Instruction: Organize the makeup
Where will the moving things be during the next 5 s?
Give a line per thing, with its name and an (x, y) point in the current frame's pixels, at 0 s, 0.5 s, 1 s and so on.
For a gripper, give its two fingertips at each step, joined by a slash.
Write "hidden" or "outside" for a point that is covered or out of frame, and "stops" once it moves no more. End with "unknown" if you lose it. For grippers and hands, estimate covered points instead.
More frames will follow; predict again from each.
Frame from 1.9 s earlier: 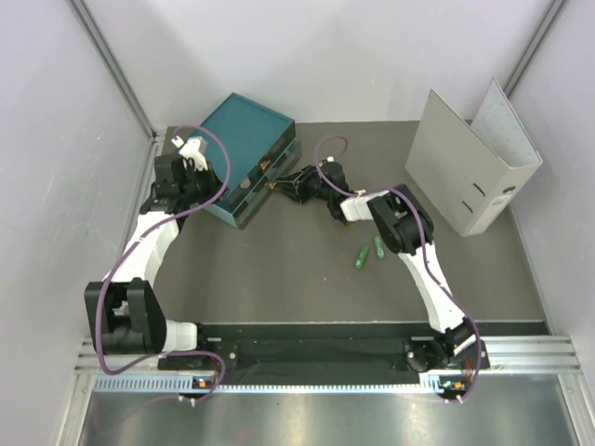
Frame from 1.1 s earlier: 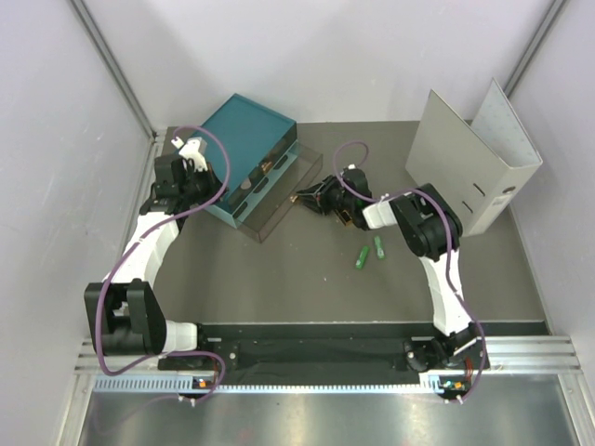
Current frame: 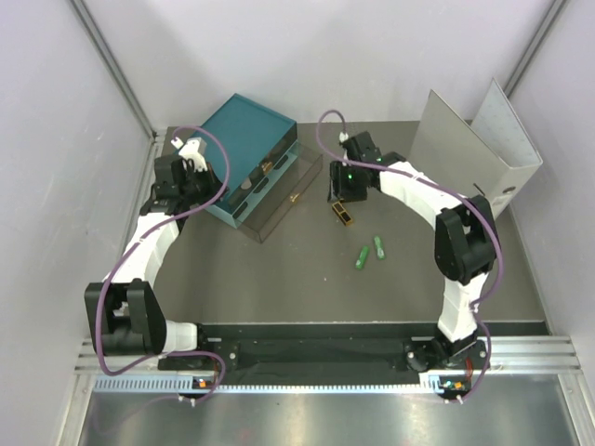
black and gold lipstick: (343, 214) (342, 214) (343, 213) (342, 213) (328, 202) (301, 156) (293, 170) (285, 182) stops
robot's right gripper: (331, 200)/(344, 200) (352, 225)/(367, 222) (346, 222)/(360, 220) (341, 216)/(346, 216) (325, 206)/(330, 206) (293, 159)/(298, 160) (288, 176)/(293, 178) (287, 176)/(297, 179) (319, 174)/(342, 171) (338, 197)/(365, 187) (341, 203)/(368, 193)

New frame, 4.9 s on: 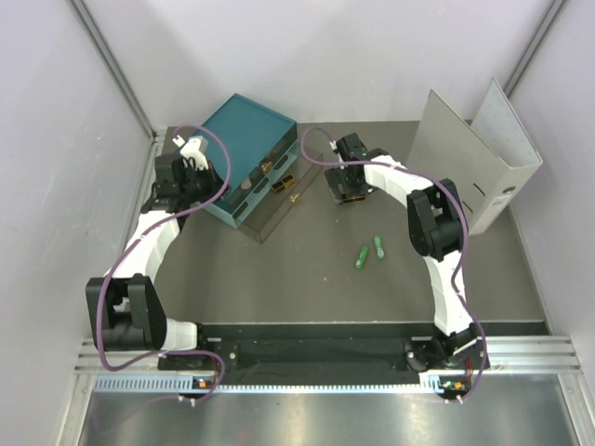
black and gold lipstick: (351, 196) (348, 198) (343, 187) (302, 155) hidden (263, 205) (262, 204) (263, 215) (261, 220) stops
robot's right gripper: (342, 203)/(368, 193) (340, 202)/(359, 196) (334, 190)/(354, 186) (289, 158)/(310, 153) (258, 196)/(278, 189) (254, 212)/(273, 205) (254, 211)/(273, 205) (250, 201)/(275, 194) (287, 204)/(315, 196) (349, 263)/(369, 258) (353, 260)/(366, 258)

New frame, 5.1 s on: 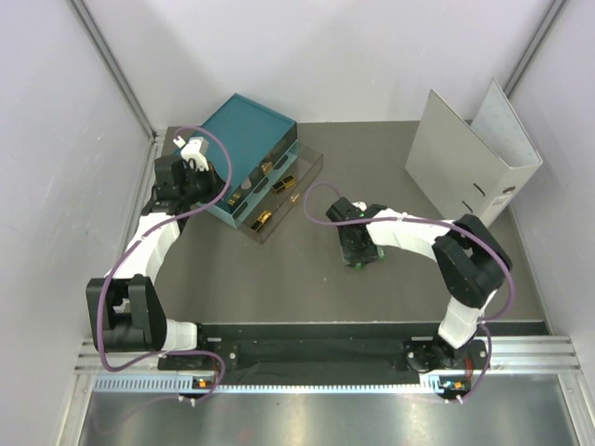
green tube: (361, 257) (353, 252) (312, 198) (297, 191) (285, 193) (286, 196) (290, 200) stops
pale green tube: (379, 247) (379, 247) (379, 247) (379, 247) (379, 247) (379, 247) (379, 247) (379, 247) (378, 247) (374, 245) (363, 225)
robot's right gripper: (353, 262)/(365, 260) (350, 255)/(353, 254) (307, 201)/(310, 200) (287, 191)/(290, 191) (280, 185)/(292, 185) (284, 184)/(298, 184) (322, 202)/(343, 199) (361, 242)/(385, 241) (373, 250)/(392, 250) (374, 243)/(379, 244) (361, 222)/(364, 223)

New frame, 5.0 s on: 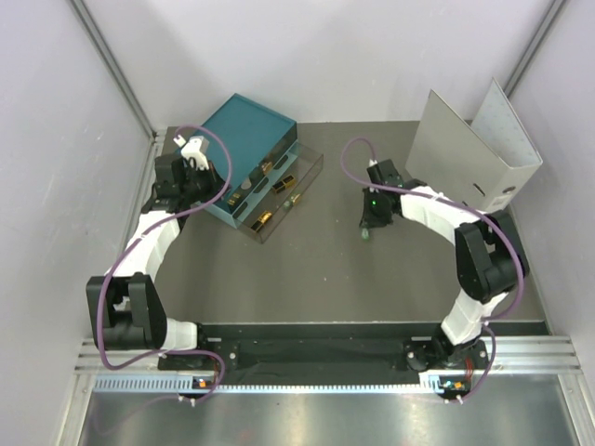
clear organizer drawer with gold knob: (279, 190) (279, 190) (279, 190) (279, 190) (279, 190) (279, 190) (278, 190) (273, 188) (265, 183) (258, 180) (257, 179)
black and gold lipstick: (261, 220) (261, 220) (261, 220) (261, 220) (261, 220) (261, 220) (260, 220) (255, 217) (248, 213) (242, 210) hidden
pale green tube: (365, 228) (318, 176) (294, 173) (284, 191) (284, 195) (284, 195) (283, 195) (278, 192) hidden hidden hidden
robot's right gripper: (364, 226)/(366, 226) (318, 176)/(320, 176) (291, 170)/(294, 171) (282, 178)/(295, 181) (288, 176)/(314, 177) (301, 210)/(328, 202) (292, 209)/(316, 198) (280, 206)/(304, 196) (261, 198)/(285, 188) (247, 195)/(270, 185) (238, 203)/(255, 192)

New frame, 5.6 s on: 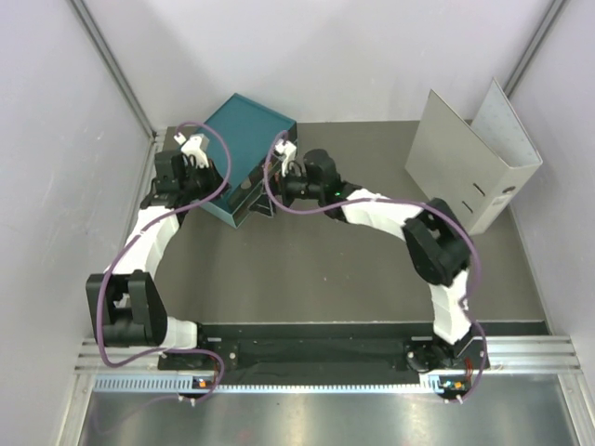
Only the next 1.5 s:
robot's left gripper: (229, 186)/(230, 186) (216, 191)/(242, 188) (227, 197)/(252, 196) (258, 210)/(281, 216)
robot's right gripper: (248, 208)/(263, 192) (265, 192)/(284, 173) (308, 193)/(335, 180) (334, 215)/(364, 205)

